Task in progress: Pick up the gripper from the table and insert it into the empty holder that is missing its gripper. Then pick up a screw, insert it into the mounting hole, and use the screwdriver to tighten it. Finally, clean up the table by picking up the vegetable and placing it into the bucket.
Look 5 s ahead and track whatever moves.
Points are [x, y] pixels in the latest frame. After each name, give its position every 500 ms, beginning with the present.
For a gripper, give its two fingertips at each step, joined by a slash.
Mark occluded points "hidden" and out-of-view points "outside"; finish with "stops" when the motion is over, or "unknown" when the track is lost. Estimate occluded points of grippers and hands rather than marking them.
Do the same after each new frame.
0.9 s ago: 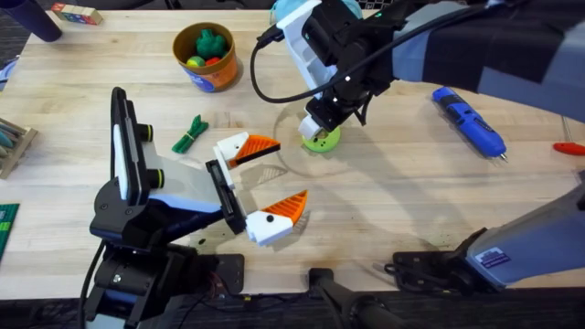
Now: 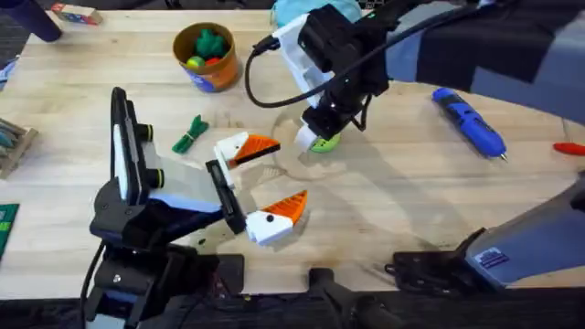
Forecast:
green ring-shaped screw holder: [321, 136] [321, 136] [321, 136] [321, 137] [321, 136] [332, 131] stops
small black screw: [315, 140] hidden hidden hidden [314, 140] [322, 135] [329, 116] [323, 91] [278, 102] [243, 126] [239, 136]
robot's right gripper: [313, 143]/[326, 131] [313, 146]/[326, 134] [314, 141]/[321, 135] [317, 137]/[317, 137] [316, 133]/[316, 133] [327, 126]/[327, 126] [329, 106]/[329, 106] [330, 74]/[330, 74] [278, 93]/[278, 93] [243, 114]/[243, 114] [240, 124]/[240, 124]

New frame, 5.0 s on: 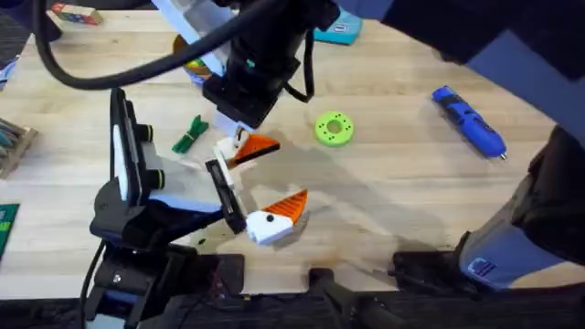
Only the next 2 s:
robot's right gripper: [240, 124]/[240, 124] [236, 130]/[236, 130] [239, 130]/[239, 130] [238, 133]/[238, 133] [235, 137]/[235, 137]

